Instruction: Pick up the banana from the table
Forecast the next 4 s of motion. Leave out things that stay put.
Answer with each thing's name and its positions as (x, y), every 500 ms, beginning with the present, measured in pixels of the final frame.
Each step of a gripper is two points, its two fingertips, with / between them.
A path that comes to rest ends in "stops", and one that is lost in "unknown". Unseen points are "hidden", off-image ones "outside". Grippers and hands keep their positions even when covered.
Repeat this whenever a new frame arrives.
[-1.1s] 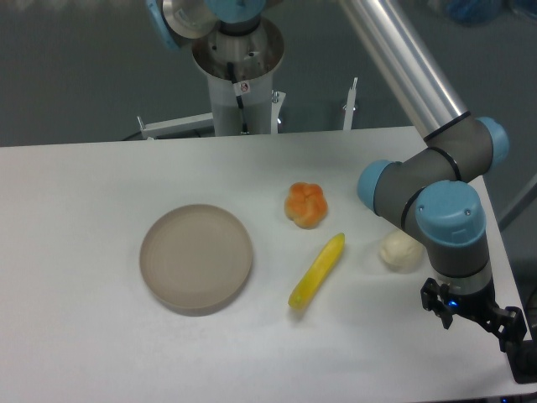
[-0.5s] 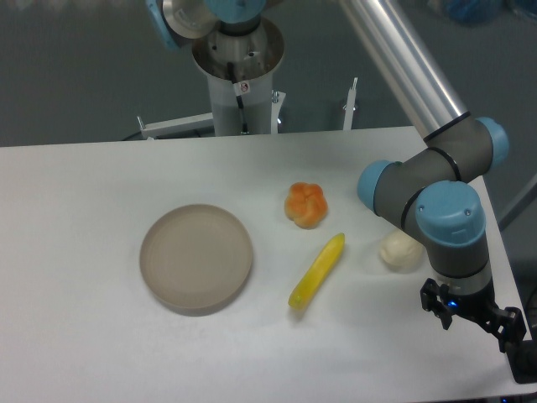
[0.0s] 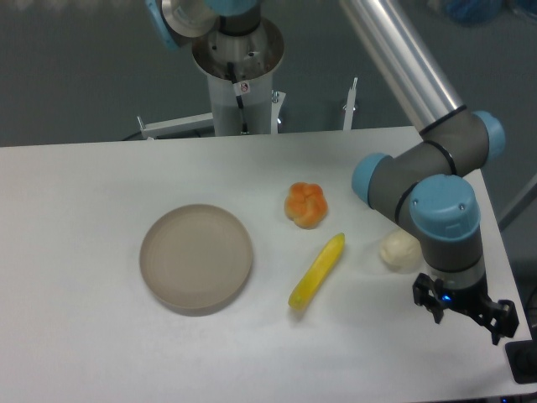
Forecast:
yellow banana: (317, 272) (317, 272) (317, 272) (317, 272) (317, 272) (317, 272) (318, 272) (350, 264) (386, 257)
gripper: (502, 344)/(447, 324) (448, 308)/(396, 291) (374, 294)/(330, 273) (330, 284)/(291, 264) (324, 288)/(286, 266) (325, 290)/(288, 269) (317, 288)/(299, 278) (339, 291)/(321, 282) (392, 278)/(372, 268)

